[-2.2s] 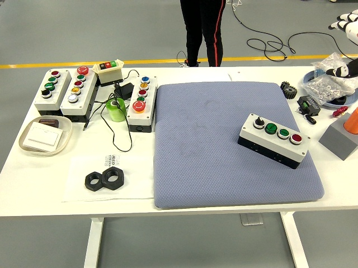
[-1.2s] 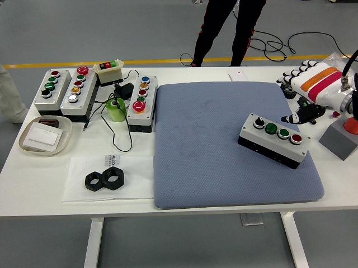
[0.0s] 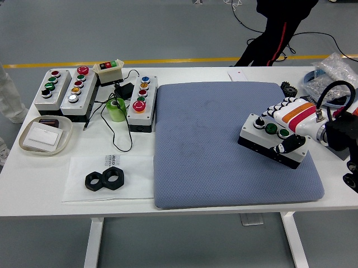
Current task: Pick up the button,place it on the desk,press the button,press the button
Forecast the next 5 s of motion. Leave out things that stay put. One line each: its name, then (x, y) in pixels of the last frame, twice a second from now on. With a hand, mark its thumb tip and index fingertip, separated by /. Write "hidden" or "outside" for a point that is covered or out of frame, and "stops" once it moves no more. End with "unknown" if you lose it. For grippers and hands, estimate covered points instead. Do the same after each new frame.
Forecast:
white and black four-button control box: (274, 141) (274, 141) (274, 141) (272, 141) (270, 141) (268, 143) (267, 145) (267, 143) (267, 141) (265, 139) (260, 139)
white robot hand with orange and red stripes: (270, 150)/(262, 115) (270, 148)/(263, 115) (270, 150)/(263, 116) (269, 152)/(260, 118) (265, 155)/(255, 120) (264, 158)/(253, 122) (264, 160)/(250, 124) (263, 158)/(250, 122) (263, 156)/(250, 120) (261, 154)/(248, 118) (257, 154)/(242, 118)

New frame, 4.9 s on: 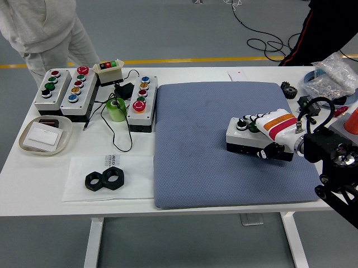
white and black four-button control box: (260, 139) (257, 138) (253, 138) (248, 140) (245, 143) (239, 147) (230, 152) (228, 160) (228, 166) (230, 168) (233, 168)
white robot hand with orange and red stripes: (257, 154)/(243, 118) (255, 153)/(240, 117) (250, 152)/(235, 116) (246, 155)/(230, 119) (243, 158)/(226, 123) (238, 162)/(219, 127) (230, 169)/(209, 133) (228, 176)/(206, 142) (229, 182)/(206, 147) (231, 183)/(208, 149) (233, 183)/(210, 148)

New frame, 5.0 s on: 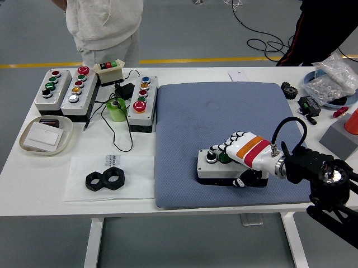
white and black four-button control box: (233, 168) (237, 167) (239, 166) (240, 164) stops
white robot hand with orange and red stripes: (233, 183)/(210, 148) (237, 182)/(214, 148) (239, 182)/(215, 146) (242, 182)/(215, 143) (246, 175)/(214, 136) (246, 162)/(217, 122) (262, 131)/(232, 90) (296, 94)/(262, 46) (313, 74)/(292, 21) (316, 64)/(306, 6) (338, 48)/(328, 1)
human hand with bead bracelet on the left: outside outside outside outside outside outside outside (69, 42)/(63, 44) (198, 95)/(193, 110) (215, 137)/(210, 146) (216, 141)/(209, 147)

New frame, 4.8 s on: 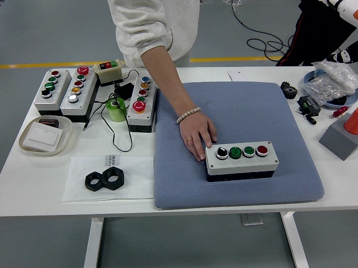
white robot hand with orange and red stripes: (327, 58)/(319, 1) (351, 36)/(339, 0) (347, 30)/(322, 3) (333, 63)/(314, 44) (324, 92)/(308, 80) (319, 110)/(303, 99) (307, 123)/(291, 118) (301, 132)/(284, 131) (288, 138)/(272, 138) (279, 144)/(262, 144) (277, 146)/(261, 146)

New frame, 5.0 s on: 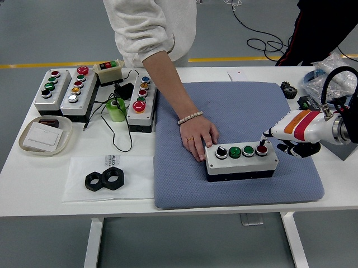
white and black four-button control box: (242, 161) (242, 161) (242, 161) (241, 162) (241, 162) (241, 162) (244, 155) (256, 142) (266, 137) stops
white robot hand with orange and red stripes: (277, 146)/(261, 146) (273, 150)/(257, 149) (275, 148)/(259, 148) (275, 151)/(260, 150) (275, 153)/(260, 150) (276, 147)/(261, 144) (276, 140)/(259, 138) (269, 144)/(252, 137) (268, 119)/(247, 105) (274, 89)/(264, 57) (288, 68)/(291, 25)
human hand with bead bracelet on the left: (216, 142)/(209, 146) (216, 142)/(209, 146) (216, 142)/(209, 146) (216, 143)/(209, 147) (216, 142)/(209, 147) (217, 142)/(210, 156) (221, 133)/(215, 160) (238, 115)/(231, 138) (241, 95)/(227, 116) (138, 38)/(131, 52) outside

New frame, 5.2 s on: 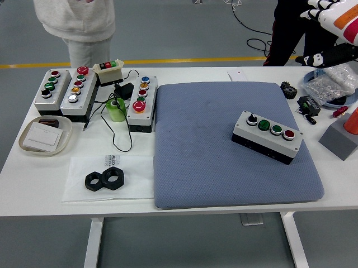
white robot hand with orange and red stripes: (295, 60)/(300, 16) (304, 55)/(308, 9) (306, 58)/(310, 12) (316, 61)/(321, 16) (321, 65)/(328, 29) (317, 69)/(319, 50) (324, 53)/(323, 42) (326, 44)/(325, 38) (320, 52)/(319, 46) (319, 63)/(318, 54) (318, 70)/(318, 55)

